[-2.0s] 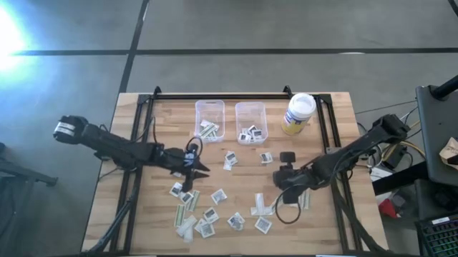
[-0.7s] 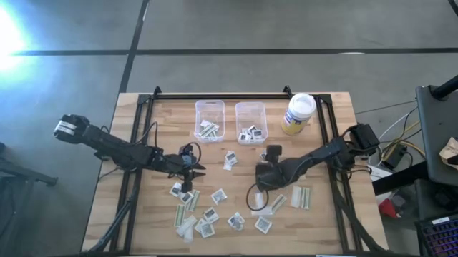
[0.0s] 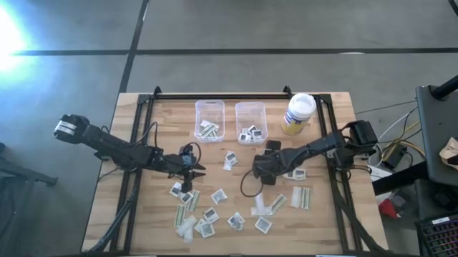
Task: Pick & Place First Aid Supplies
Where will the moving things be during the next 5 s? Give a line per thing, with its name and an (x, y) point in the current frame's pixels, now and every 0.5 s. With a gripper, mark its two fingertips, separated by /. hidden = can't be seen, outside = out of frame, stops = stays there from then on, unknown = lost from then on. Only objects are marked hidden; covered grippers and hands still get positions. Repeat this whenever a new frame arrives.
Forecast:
robot's right gripper: (264, 164)/(265, 158) (264, 163)/(265, 160) (264, 161)/(264, 161) (258, 166)/(258, 166) (246, 151)/(246, 151) (251, 128)/(251, 128) (253, 126)/(253, 126) (252, 129)/(252, 129) (251, 130)/(252, 129) (250, 129)/(252, 126) (254, 136)/(256, 133)

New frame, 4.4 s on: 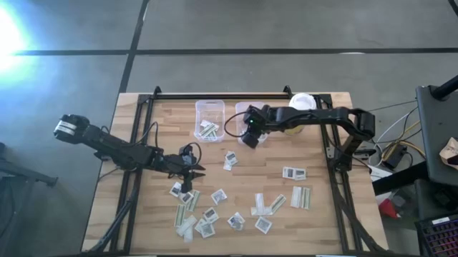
small square wipe packet: (178, 171) (178, 171) (178, 171) (178, 171) (178, 171) (178, 171) (178, 171) hidden hidden (194, 165) (201, 162)
robot's left gripper: (205, 170)/(205, 174) (204, 169)/(205, 175) (198, 168)/(199, 176) (182, 164)/(185, 171) (170, 163)/(176, 168) (173, 163)/(178, 168) (173, 164)/(177, 167) (176, 167)/(177, 168) (178, 167)/(178, 167) (193, 161)/(193, 161) (200, 154)/(200, 154)
robot's right gripper: (250, 130)/(252, 127) (254, 132)/(256, 129) (254, 157)/(254, 154) (250, 174)/(250, 171) (249, 175)/(249, 173) (248, 175)/(248, 173) (248, 175)/(248, 173) (248, 175)/(248, 173) (248, 175)/(248, 173) (245, 175)/(245, 173) (240, 176)/(240, 173)

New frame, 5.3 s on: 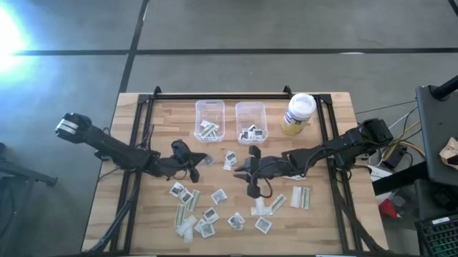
small square wipe packet: (207, 160) (217, 163) (225, 164) (228, 163) (230, 163) (232, 163) (234, 160) (240, 148) (245, 136) stops
robot's left gripper: (206, 155)/(206, 155) (215, 159)/(215, 159) (224, 162)/(224, 162) (226, 161)/(226, 161) (226, 161)/(226, 161) (224, 160)/(224, 160) (217, 158)/(217, 158) (214, 157)/(214, 157) stops
robot's right gripper: (234, 175)/(235, 171) (230, 171)/(232, 163) (229, 168)/(231, 159) (230, 167)/(232, 160) (232, 164)/(232, 164) (234, 167)/(234, 167) (237, 160)/(237, 160) (246, 134)/(246, 134) (248, 129)/(248, 129) (251, 132)/(251, 132) (254, 134)/(254, 133)

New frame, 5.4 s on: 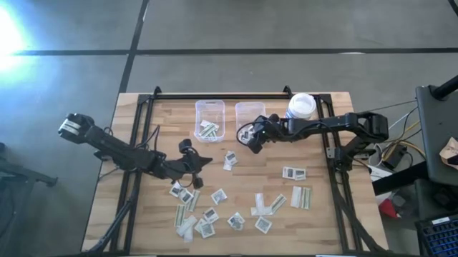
robot's left gripper: (212, 159)/(212, 159) (211, 162)/(212, 164) (209, 171)/(210, 177) (199, 188)/(200, 194) (189, 197)/(190, 202) (182, 196)/(183, 202) (174, 197)/(176, 203) (176, 197)/(177, 203) (177, 195)/(178, 201) (175, 191)/(177, 197) (176, 191)/(177, 195)
robot's right gripper: (253, 135)/(256, 132) (252, 139)/(254, 136) (252, 162)/(253, 159) (253, 172)/(254, 169) stops

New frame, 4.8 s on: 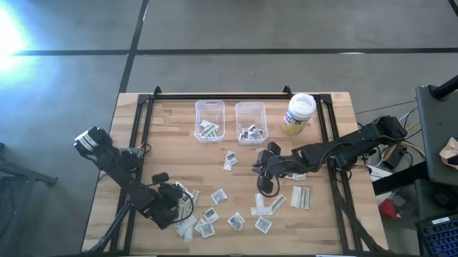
small square wipe packet: (177, 187) (179, 184) (182, 185) (189, 183) (199, 187) (210, 191) (219, 190) (223, 188) (226, 188) stops
robot's left gripper: (176, 191)/(177, 196) (176, 191)/(176, 192) (178, 192)/(178, 192) (185, 189)/(185, 189) (194, 193)/(194, 193) (204, 198)/(204, 198) (213, 194)/(213, 194) (217, 191)/(217, 191) stops
robot's right gripper: (252, 170)/(253, 167) (252, 170)/(253, 167) (252, 171)/(253, 168) (252, 177)/(253, 174) (242, 182)/(242, 177) (234, 187)/(234, 178) (234, 190)/(233, 182) (234, 192)/(232, 184) (232, 189)/(230, 180) (231, 187)/(230, 184) (232, 186)/(232, 186)

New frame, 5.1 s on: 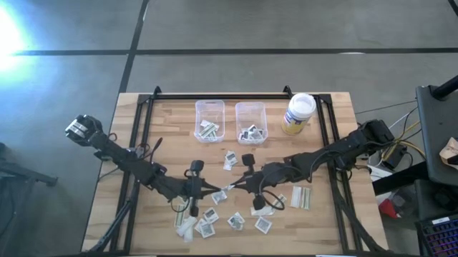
small square wipe packet: (228, 188) (236, 178) (243, 157) (248, 142) hidden hidden hidden hidden (245, 119) stops
robot's left gripper: (220, 190)/(220, 190) (220, 188)/(220, 192) (217, 185)/(217, 194) (216, 185)/(216, 193) (211, 177)/(212, 185) (210, 177)/(211, 185) (205, 176)/(206, 184) (197, 181)/(198, 188) (188, 191)/(190, 198) (177, 198)/(180, 203) (180, 203)/(182, 208)
robot's right gripper: (232, 186)/(232, 186) (237, 179)/(237, 179) (241, 156)/(241, 156) (247, 130)/(247, 130) (251, 118)/(251, 117) (253, 122)/(253, 122) (254, 126)/(254, 126) (253, 126)/(255, 124) (252, 129)/(255, 125) (250, 135)/(252, 131) (249, 141)/(251, 138)

